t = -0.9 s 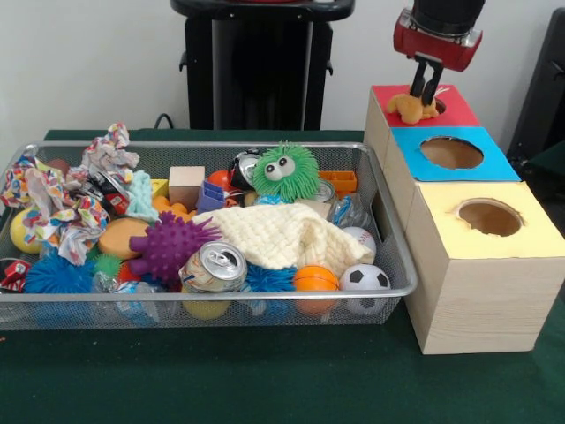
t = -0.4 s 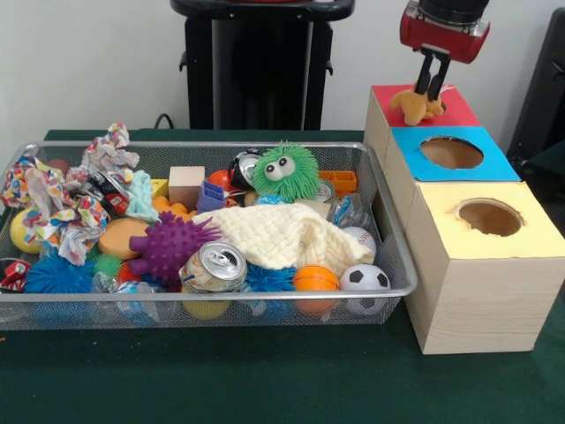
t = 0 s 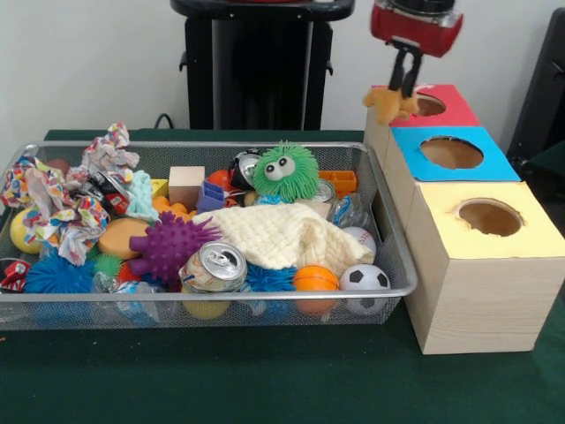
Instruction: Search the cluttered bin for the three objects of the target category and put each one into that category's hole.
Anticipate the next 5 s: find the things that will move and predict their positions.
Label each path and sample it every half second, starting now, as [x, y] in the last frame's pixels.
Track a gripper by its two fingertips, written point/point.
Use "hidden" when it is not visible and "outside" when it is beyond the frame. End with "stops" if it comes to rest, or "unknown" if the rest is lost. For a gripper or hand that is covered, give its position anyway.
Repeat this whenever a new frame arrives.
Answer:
tan plush animal: [391, 104] [222, 84] [123, 86] [51, 102] [15, 120] [2, 130] [7, 129] [89, 124] [198, 123] [282, 117] [348, 109]
gripper: [391, 95]/[391, 95] [224, 75]/[224, 75] [100, 75]/[100, 75] [46, 93]/[46, 93] [6, 110]/[6, 110] outside outside [76, 112]/[76, 112] [208, 112]/[208, 112] [284, 108]/[284, 108] [355, 98]/[355, 98]

